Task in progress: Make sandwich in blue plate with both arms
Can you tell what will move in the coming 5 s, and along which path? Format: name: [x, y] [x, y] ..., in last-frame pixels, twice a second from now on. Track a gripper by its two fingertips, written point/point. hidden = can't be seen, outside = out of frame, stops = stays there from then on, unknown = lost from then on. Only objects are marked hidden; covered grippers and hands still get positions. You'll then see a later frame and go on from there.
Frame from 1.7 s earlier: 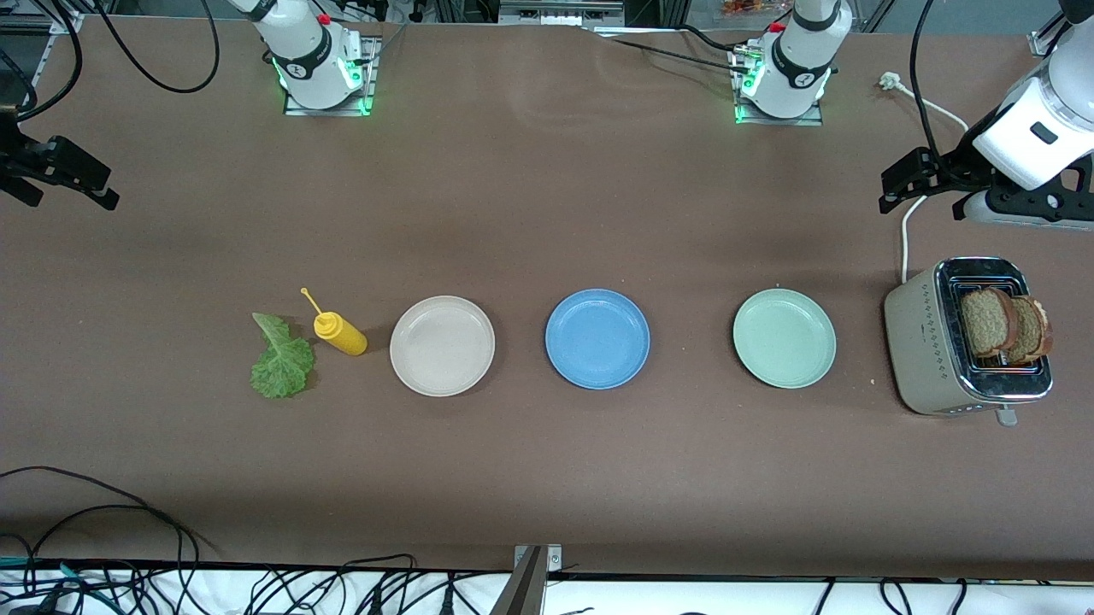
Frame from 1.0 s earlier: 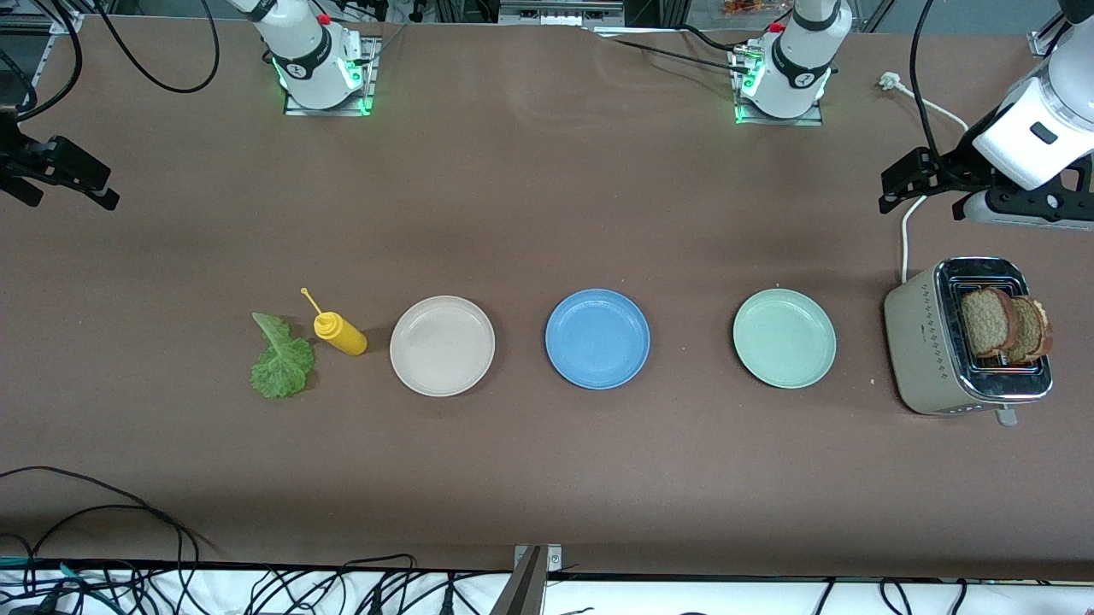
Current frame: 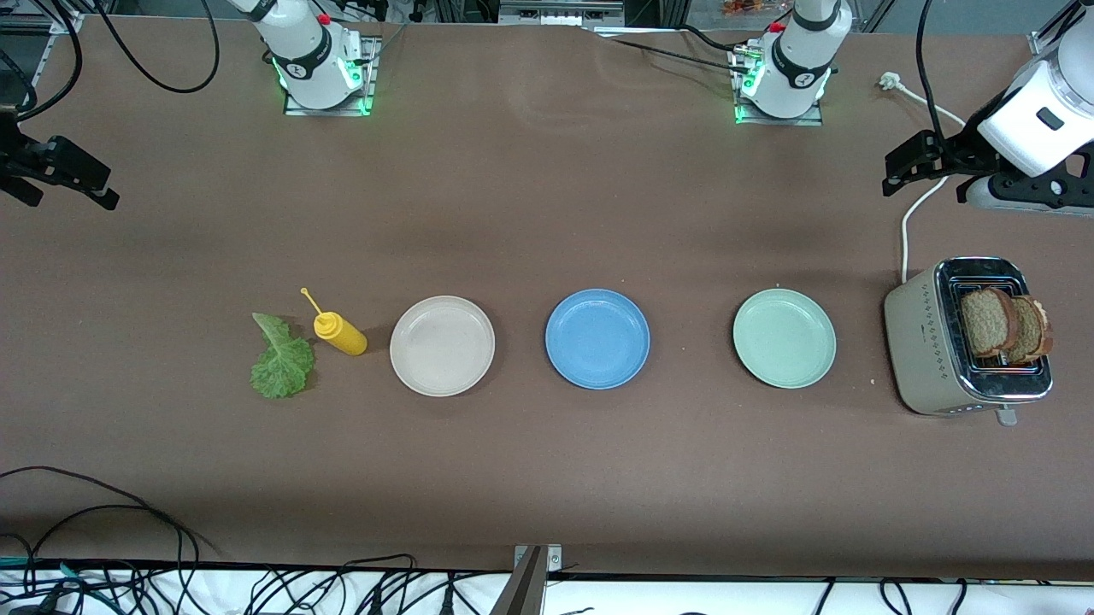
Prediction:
bread slice: [986, 323] [986, 323] [986, 323] [986, 323] [986, 323] [986, 323] [985, 323] [981, 323] [987, 322] [983, 315] [870, 299]
robot's left gripper: [887, 189]/[955, 195] [898, 190]/[968, 195] [926, 195]/[1000, 196] [991, 226]/[1064, 234] [1011, 279]/[1080, 293] [996, 306]/[1056, 317] [971, 319]/[1019, 327] [979, 320]/[990, 322] [989, 322]/[996, 323] [1035, 301]/[1041, 303] [972, 273]/[979, 276]

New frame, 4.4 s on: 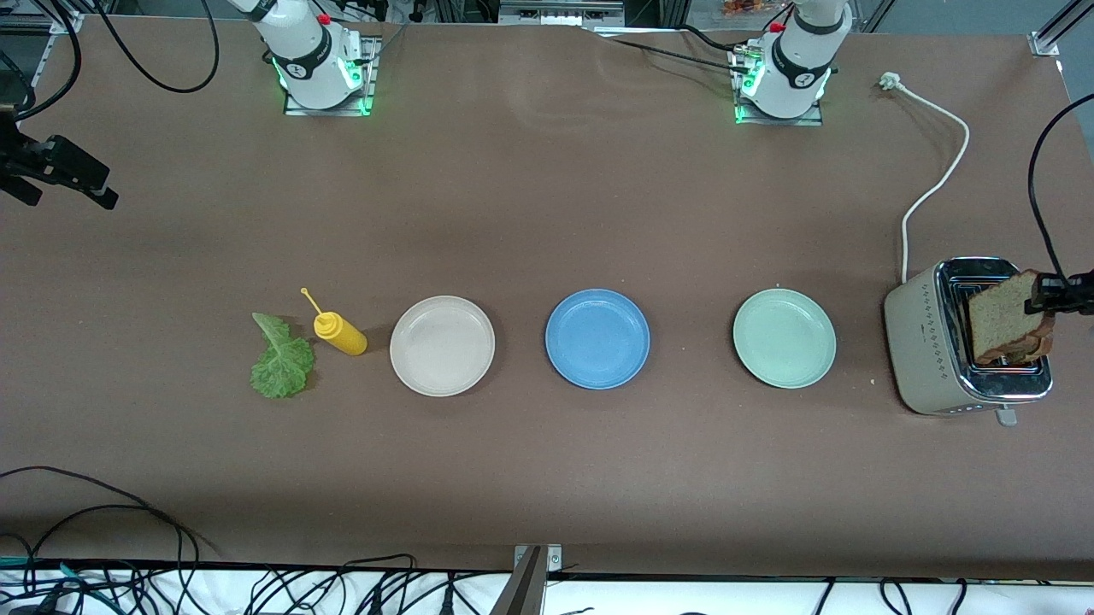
bread slice: [1005, 318] [892, 302] [779, 286] [680, 276] [643, 293] [606, 310] [590, 323] [593, 332] stops
robot's left gripper: [1028, 307]/[1034, 308] [998, 280]/[1005, 283] [831, 264]/[836, 268] [679, 270]/[681, 274] [610, 298]/[612, 301] [602, 314]/[603, 317] [607, 321]/[609, 324] [605, 322]/[617, 340] [638, 335]/[660, 368] [715, 348]/[746, 388] [823, 313]/[865, 357]
robot's right gripper: [40, 199]/[110, 203] [40, 199]/[110, 203] [39, 199]/[110, 203] [39, 199]/[110, 203] [39, 199]/[110, 203] [39, 199]/[110, 203] [39, 199]/[110, 203] [53, 206]/[122, 210] [97, 265]/[159, 265] [133, 318]/[189, 317] [200, 374]/[248, 373]

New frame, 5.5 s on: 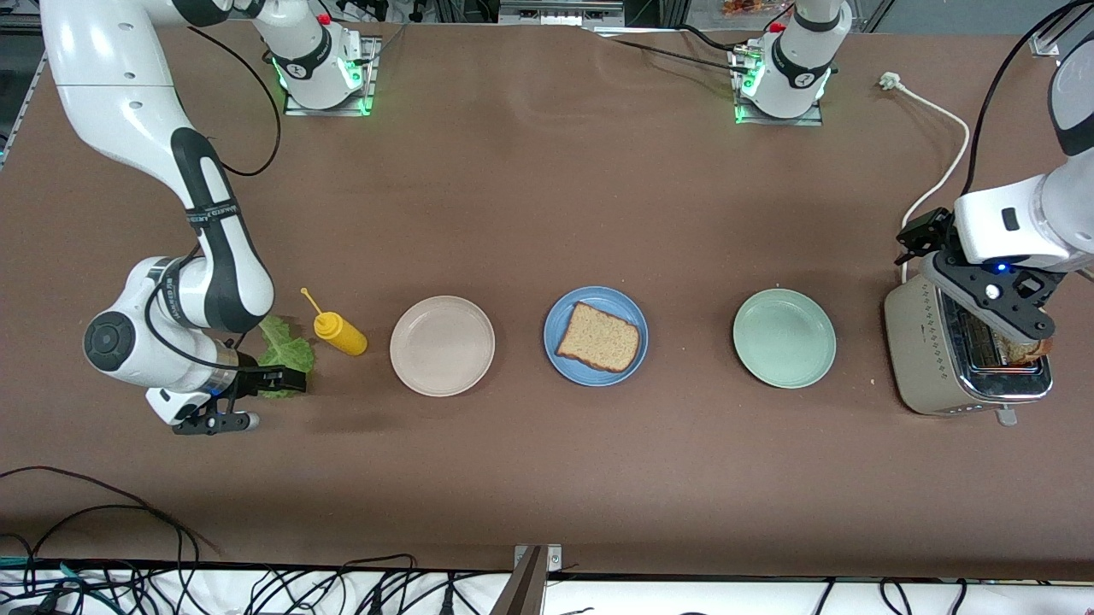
green lettuce leaf: [282, 359] [282, 359] [279, 356] [272, 354] [260, 329] [334, 279] [434, 247] [540, 263] [585, 293] [586, 305] [582, 307]
robot's left gripper: [903, 260]/[961, 304] [921, 261]/[990, 294] [946, 249]/[1020, 280] [946, 237]/[1020, 268] [943, 231]/[1012, 256] [936, 213]/[1006, 233] [928, 198]/[997, 215] [937, 198]/[1007, 214] stops
robot's right gripper: [255, 391]/[299, 387] [267, 384]/[310, 377] [275, 383]/[300, 376] [286, 377]/[291, 376] [274, 352]/[279, 350] [348, 302]/[353, 300] [440, 277]/[445, 277] [544, 284]/[548, 285] [582, 330]/[586, 331] [590, 334]/[594, 336] [573, 343]/[577, 345]

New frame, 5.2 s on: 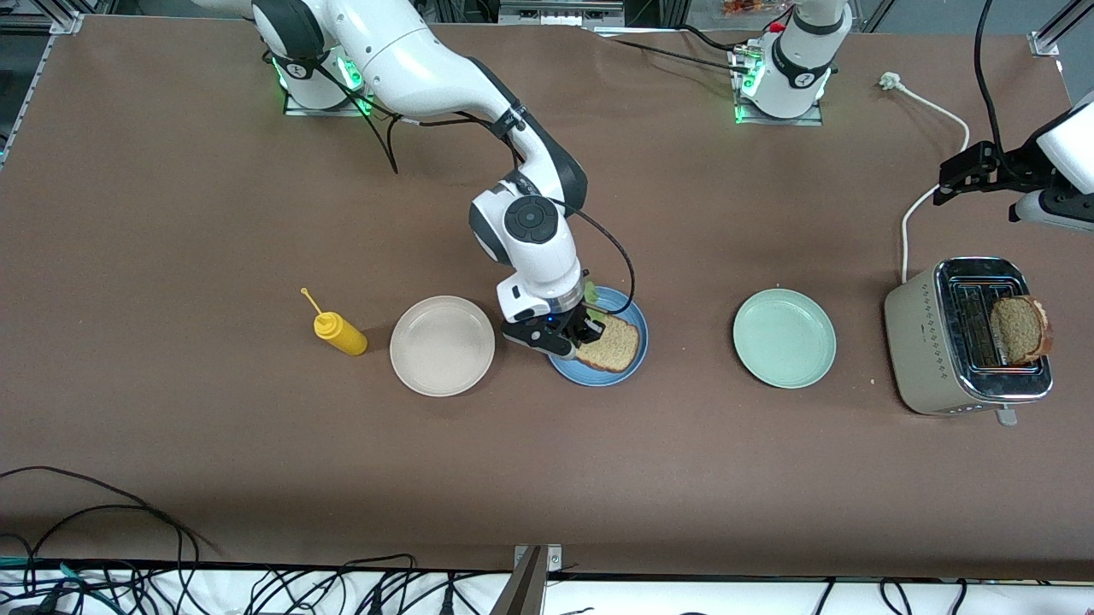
green lettuce leaf: [581, 307] [581, 309] [580, 310] [580, 311] [584, 312] [602, 311] [613, 316] stops
robot's left gripper: [938, 198]/[1008, 214] [935, 201]/[1003, 216] [940, 203]/[1008, 218] [974, 224]/[1040, 233] [1021, 275]/[1086, 285] [1045, 308]/outside [1047, 309]/outside [1028, 296]/[1092, 318] [981, 261]/[1046, 289] [933, 215]/[1005, 242] [937, 213]/[1008, 236]
robot's right gripper: [573, 343]/[577, 344] [565, 343]/[580, 348] [555, 334]/[596, 351] [565, 335]/[604, 354] [572, 339]/[605, 363] [574, 311]/[611, 336] [570, 310]/[609, 331] [487, 339]/[535, 344] [399, 329]/[447, 310] [333, 327]/[371, 288] [269, 330]/[292, 281]

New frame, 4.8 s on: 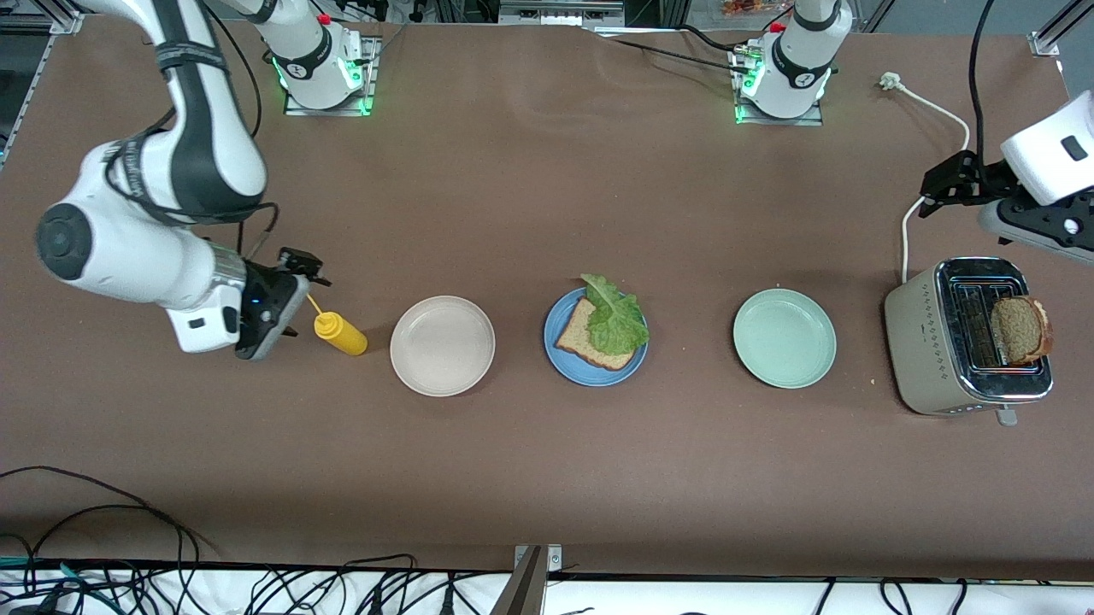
yellow mustard bottle: [338, 331] [338, 331] [338, 331] [338, 331] [338, 331] [338, 331] [338, 331] [338, 331] [346, 336] [370, 337] [413, 327]
robot's left gripper: [925, 211]/[998, 236] [932, 212]/[1003, 236] [929, 207]/[999, 231] [928, 206]/[997, 230] [925, 206]/[995, 230] [922, 205]/[991, 230] [902, 202]/[970, 229] stops
robot's right gripper: [293, 330]/[325, 285] [243, 328]/[257, 277] [253, 323]/[254, 272] [280, 331]/[277, 284] [307, 340]/[305, 295] [336, 351]/[335, 307] [346, 358]/[346, 314] [355, 355]/[355, 330] [361, 361]/[362, 348] [356, 350]/[357, 339] [388, 330]/[392, 318]

